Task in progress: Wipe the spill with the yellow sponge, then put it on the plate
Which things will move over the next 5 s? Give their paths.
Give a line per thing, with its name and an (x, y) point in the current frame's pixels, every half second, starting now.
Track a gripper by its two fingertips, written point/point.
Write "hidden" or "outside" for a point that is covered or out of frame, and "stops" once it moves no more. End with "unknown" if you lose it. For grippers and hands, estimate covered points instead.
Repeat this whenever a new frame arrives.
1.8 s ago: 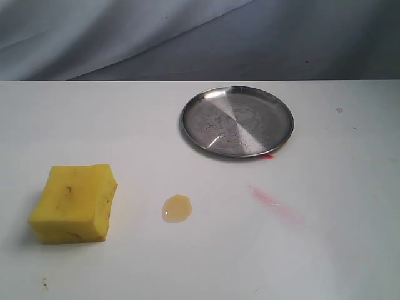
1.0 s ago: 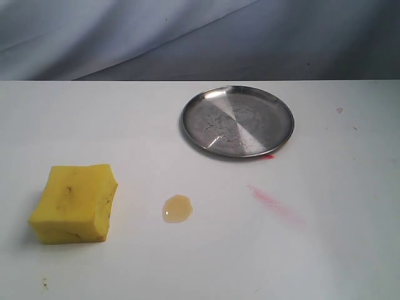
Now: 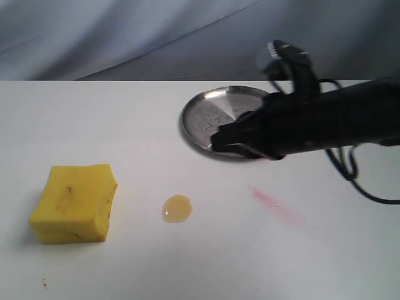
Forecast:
yellow sponge: (74, 204) (74, 204) (98, 201) (122, 197) (146, 194) (181, 206) (191, 207) (165, 192) (171, 189) (186, 190) (184, 190)
robot's right gripper: (212, 142)/(212, 142) (112, 183)/(115, 182) (67, 200)/(111, 186) (80, 198)/(84, 197) (144, 186)/(148, 184) (231, 222)/(235, 220) (181, 195)/(184, 194) (160, 187)/(162, 186) (195, 222)/(198, 220) (245, 219)/(248, 217) (183, 180)/(185, 179)

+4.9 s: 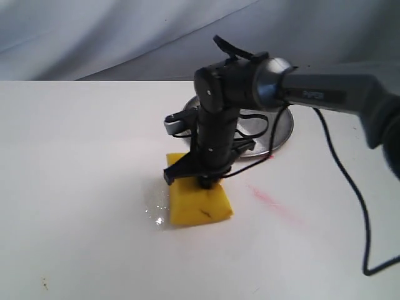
yellow sponge: (198, 190) (129, 192) (122, 200) (132, 209) (141, 218) (168, 172) (199, 112) (225, 71) (237, 91) (241, 109) (241, 109)
robot's right gripper: (199, 187)/(201, 186) (125, 181)/(128, 180) (187, 220)/(189, 218) (313, 223)/(315, 222) (184, 211)/(187, 209) (115, 193)/(117, 192) (189, 106)/(192, 106) (237, 67)/(239, 68) (227, 66)/(254, 71) (250, 65)/(269, 66) (305, 104)/(305, 104)

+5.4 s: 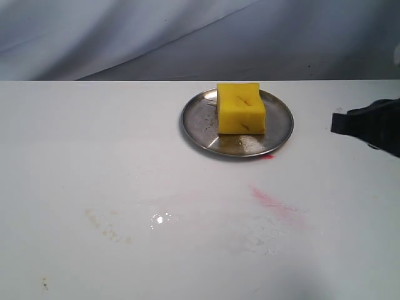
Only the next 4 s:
robot's right gripper: (348, 112)/(348, 112) outside outside outside outside stops

